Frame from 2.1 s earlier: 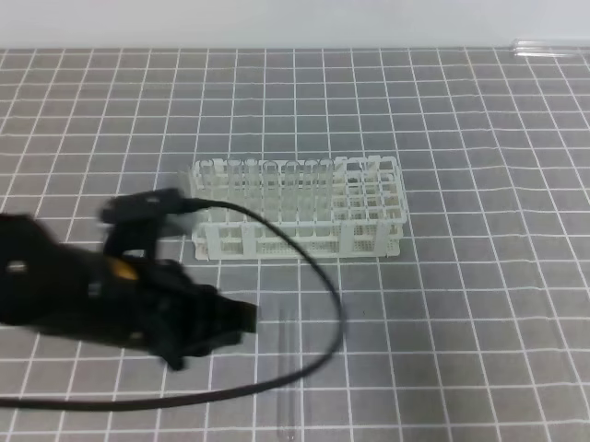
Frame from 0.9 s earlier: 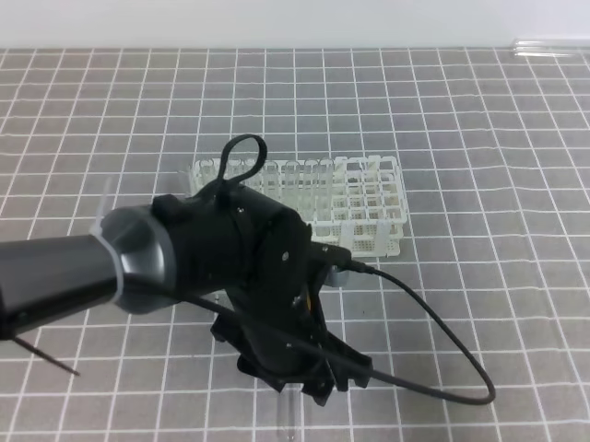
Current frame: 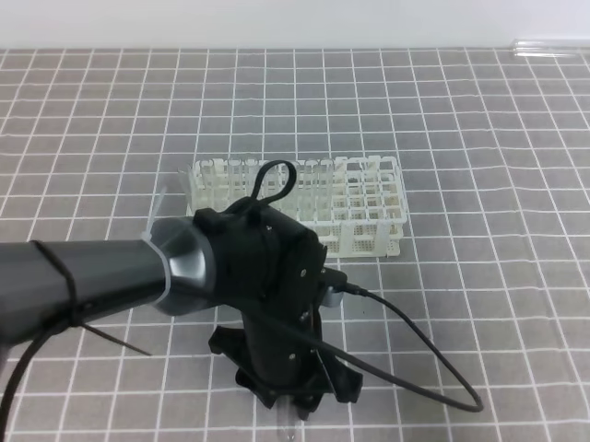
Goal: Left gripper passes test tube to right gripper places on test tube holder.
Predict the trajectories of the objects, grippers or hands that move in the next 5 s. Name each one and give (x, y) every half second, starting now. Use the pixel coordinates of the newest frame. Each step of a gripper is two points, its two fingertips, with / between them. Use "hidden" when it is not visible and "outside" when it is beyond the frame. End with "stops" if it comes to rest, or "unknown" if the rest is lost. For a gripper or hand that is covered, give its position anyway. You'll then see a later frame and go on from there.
clear glass test tube: (289, 372) (303, 372) (335, 330) (325, 264) (223, 248) (202, 227) (214, 214) (231, 208) (209, 219) (210, 249) (227, 267)
left gripper: (269, 406)/(304, 418) (269, 406)/(287, 416) (305, 372)/(322, 379) (308, 327)/(297, 304) (229, 309)/(208, 299) (218, 282)/(195, 274) (230, 269)/(207, 259) (245, 265)/(223, 253) (235, 274)/(212, 261) (239, 303)/(218, 289) (252, 320)/(231, 308)
right gripper: outside outside outside (558, 373)/(560, 351) (460, 308)/(461, 287) (331, 257)/(332, 242) (332, 233)/(340, 219) (323, 215)/(355, 190) (267, 210)/(317, 171) (223, 236)/(272, 194) (209, 253)/(257, 212)

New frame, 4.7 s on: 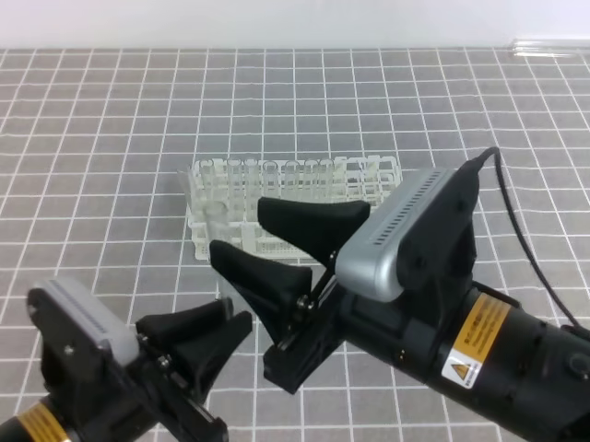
clear glass test tube: (222, 263) (230, 269) (239, 276) (247, 282) (248, 282) (248, 282) (247, 282) (241, 284) (239, 290) (239, 298) (239, 305)
left gripper: (249, 317)/(229, 303) (254, 322)/(233, 311) (259, 328)/(237, 318) (264, 333)/(242, 326) (264, 334)/(243, 326) (265, 334)/(244, 326) (265, 335)/(248, 325) (268, 348)/(242, 314) (212, 357)/(186, 322) (143, 364)/(120, 335) (73, 370)/(53, 348)
right gripper: (213, 250)/(261, 208) (207, 255)/(254, 214) (201, 259)/(248, 220) (195, 263)/(242, 226) (195, 266)/(242, 230) (198, 264)/(239, 233) (212, 248)/(235, 230) (210, 252)/(231, 235) (210, 256)/(231, 237) (211, 258)/(233, 238) (213, 260)/(234, 239)

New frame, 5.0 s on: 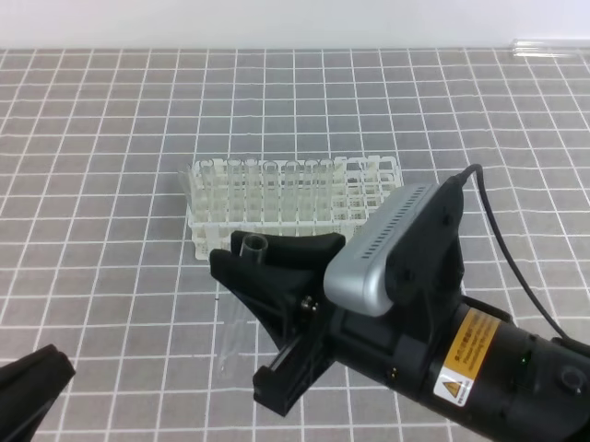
clear glass test tube: (239, 305) (241, 308) (243, 307) (249, 310) (342, 252) (371, 222) (371, 200) (347, 172) (347, 168) (355, 159) (366, 151)
left gripper: (73, 370)/(53, 348) (63, 416)/(43, 391) (101, 439)/(85, 423) (115, 440)/(99, 437) (112, 440)/(96, 435) stops
right gripper: (213, 260)/(234, 239) (214, 263)/(235, 242) (215, 262)/(235, 242) (216, 267)/(236, 245) (318, 200)/(340, 185) (350, 169)/(374, 156) (352, 147)/(376, 135) (329, 117)/(350, 109) (328, 115)/(351, 108) (339, 106)/(362, 99) (353, 96)/(375, 90)

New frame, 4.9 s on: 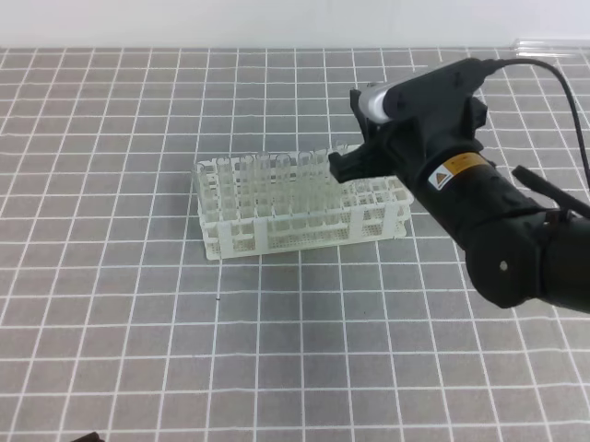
clear glass test tube: (367, 150) (360, 154) (354, 158) (353, 160) (353, 163) (352, 167) (351, 173) (349, 180) (348, 187) stops
right gripper: (354, 95)/(376, 88) (348, 101)/(370, 94) (342, 107)/(363, 100) (341, 109)/(363, 102) (341, 112)/(362, 105) (340, 116)/(361, 109) (362, 105)/(380, 95) (384, 93)/(398, 80) (406, 82)/(417, 66) (487, 266)/(495, 250) outside

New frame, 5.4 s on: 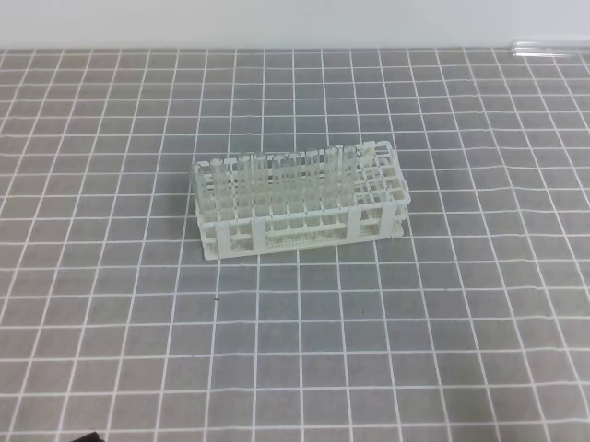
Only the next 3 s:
left gripper: (111, 440)/(95, 434) (111, 440)/(95, 434) (111, 440)/(95, 434) (111, 440)/(95, 434) (97, 440)/(81, 423) outside outside

